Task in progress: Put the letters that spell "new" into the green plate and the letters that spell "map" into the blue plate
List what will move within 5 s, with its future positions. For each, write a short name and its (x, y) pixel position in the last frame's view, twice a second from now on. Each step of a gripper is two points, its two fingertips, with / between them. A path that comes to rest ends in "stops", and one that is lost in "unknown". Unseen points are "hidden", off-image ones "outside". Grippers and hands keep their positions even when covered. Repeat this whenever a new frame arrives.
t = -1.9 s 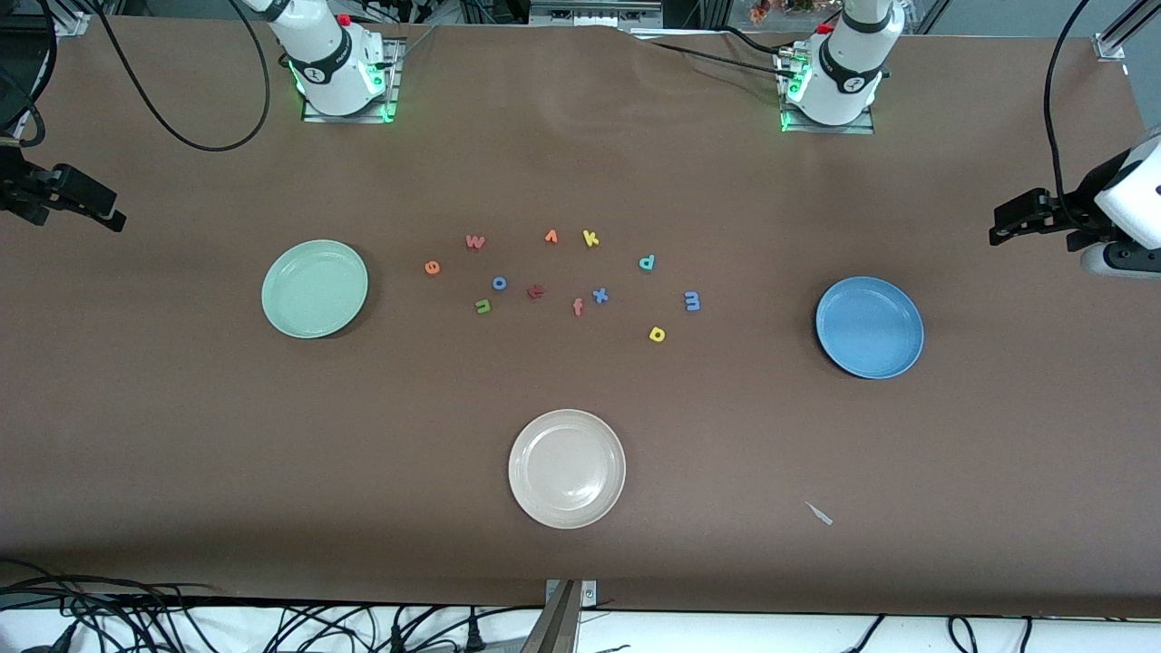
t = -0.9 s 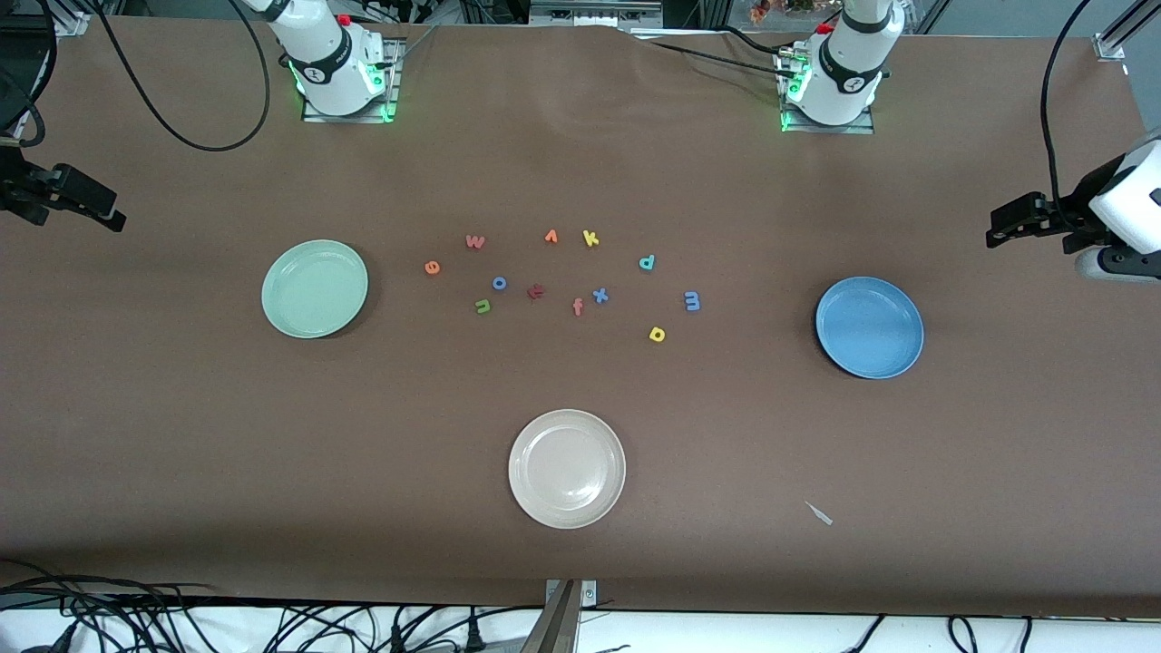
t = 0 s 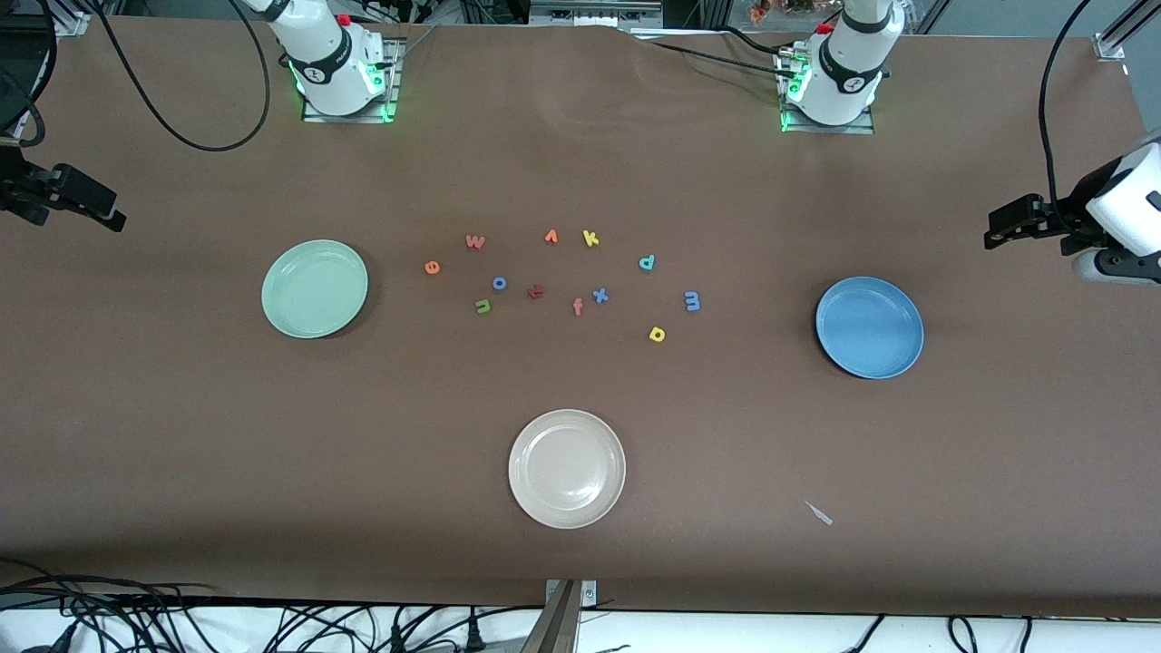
robot's left gripper: (988, 242)/(1058, 248) (941, 253)/(1009, 264) (777, 267)/(838, 275) (703, 290)/(754, 292) (675, 303)/(722, 302) (671, 302)/(711, 299) (670, 298)/(699, 295) (678, 301)/(691, 299) (742, 312)/(756, 313) (828, 312)/(842, 317) (858, 316)/(873, 324)
robot's right gripper: (49, 220)/(120, 226) (62, 219)/(132, 223) (120, 235)/(181, 237) (208, 283)/(264, 291) (329, 285)/(373, 316) (408, 272)/(434, 314) (454, 271)/(470, 311) (476, 272)/(489, 308) (478, 280)/(490, 316) (476, 290)/(486, 319) (477, 307)/(480, 318)

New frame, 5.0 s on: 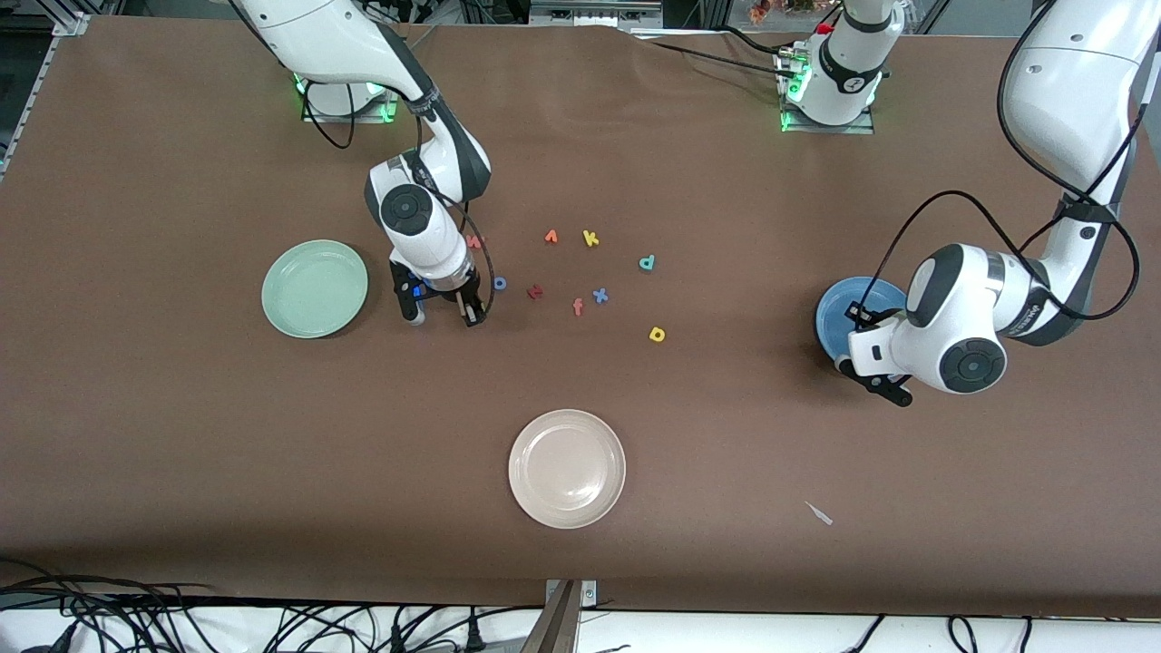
robot's left gripper: (858, 316)/(873, 324) (820, 315)/(864, 335) (736, 334)/(785, 346) (661, 336)/(709, 342) (645, 338)/(691, 341) (641, 336)/(678, 338) (648, 339)/(668, 340) (653, 342)/(668, 342) (725, 355)/(741, 356) (821, 346)/(836, 352) (856, 331)/(877, 342)
robot's right gripper: (477, 307)/(481, 318) (437, 311)/(442, 322) (359, 283)/(367, 293) (328, 269)/(338, 277) (324, 270)/(344, 284) (340, 257)/(370, 286) (417, 230)/(437, 267) (459, 217)/(471, 256) (473, 221)/(481, 257) (475, 234)/(480, 256) (475, 246)/(477, 257)

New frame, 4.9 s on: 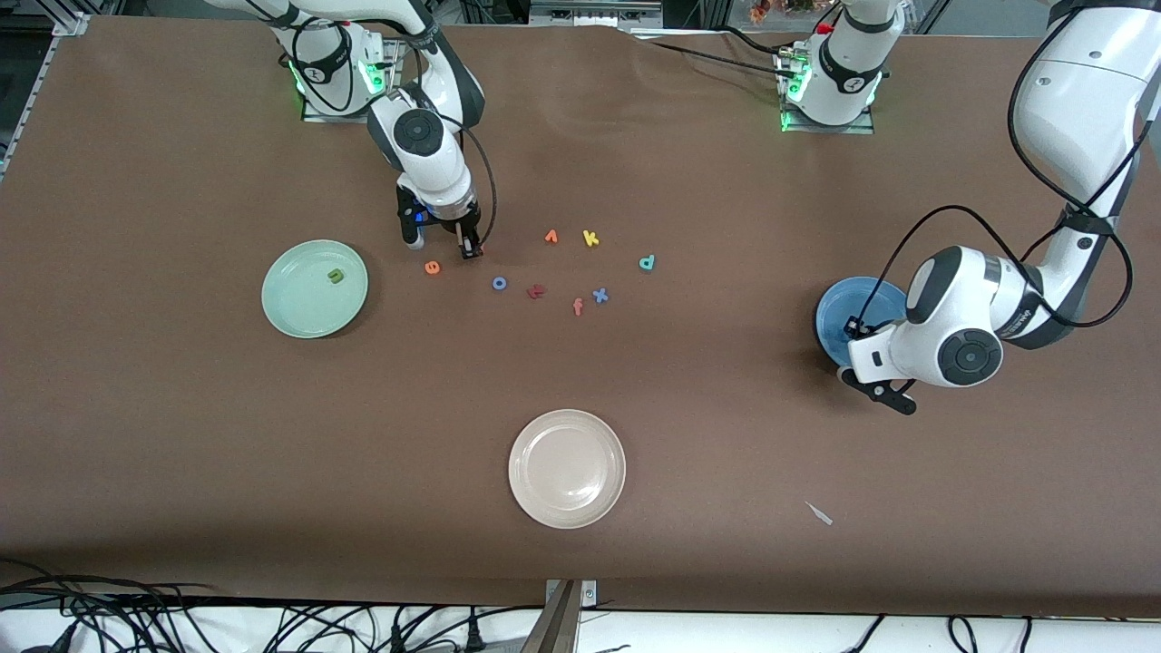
robot's left gripper: (857, 334)/(873, 342) (812, 322)/(859, 341) (719, 293)/(765, 304) (653, 253)/(698, 258) (632, 249)/(674, 253) (623, 255)/(661, 259) (634, 262)/(660, 264) (642, 267)/(655, 268) (715, 292)/(729, 293) (809, 315)/(824, 320) (873, 324)/(890, 332)
robot's right gripper: (476, 244)/(478, 255) (457, 258)/(462, 269) (373, 263)/(383, 271) (310, 266)/(322, 271) (280, 271)/(305, 280) (307, 267)/(352, 277) (364, 267)/(411, 269) (407, 270)/(441, 274) (418, 267)/(446, 271) (425, 269)/(439, 271) (414, 279)/(428, 281)

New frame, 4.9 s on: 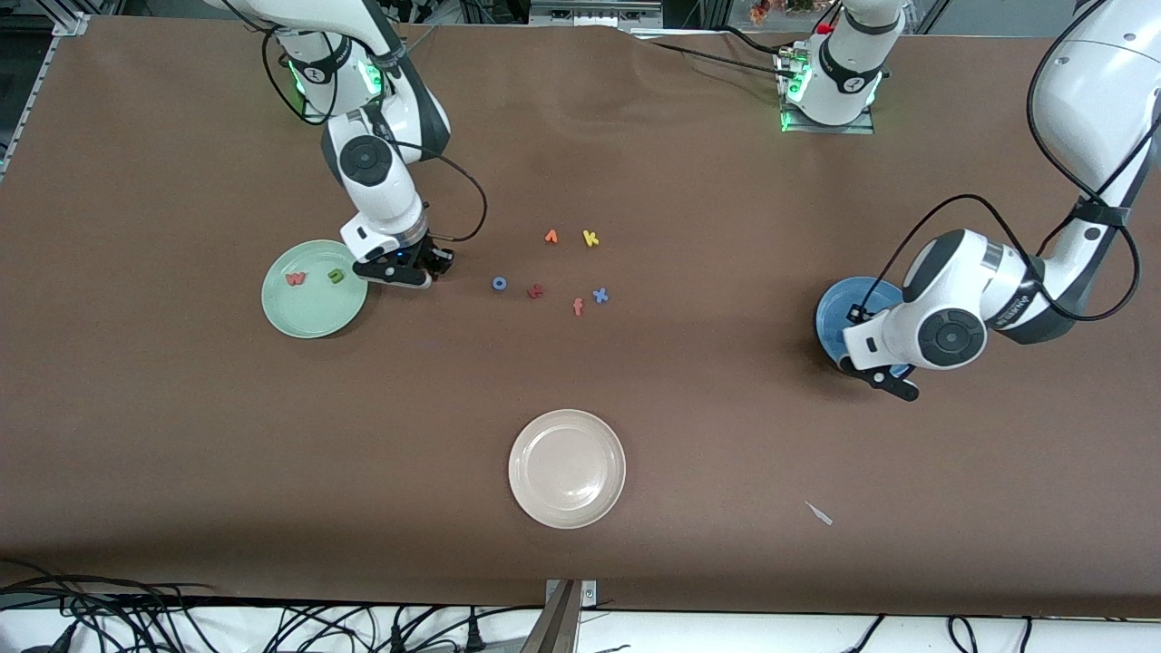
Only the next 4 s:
orange letter e: hidden (365, 287) hidden (310, 308) stops
robot's left gripper: (868, 323)/(882, 329) (897, 322)/(944, 340) (931, 320)/(989, 337) (970, 321)/(1032, 326) (979, 300)/(1046, 299) (987, 238)/(1062, 240) stops
robot's right gripper: (421, 275)/(434, 277) (354, 286)/(369, 288) (298, 307)/(313, 306) (281, 307)/(315, 306) (274, 308)/(325, 305) (242, 297)/(303, 291) (137, 297)/(205, 291) (72, 252)/(149, 247) (45, 229)/(120, 227)

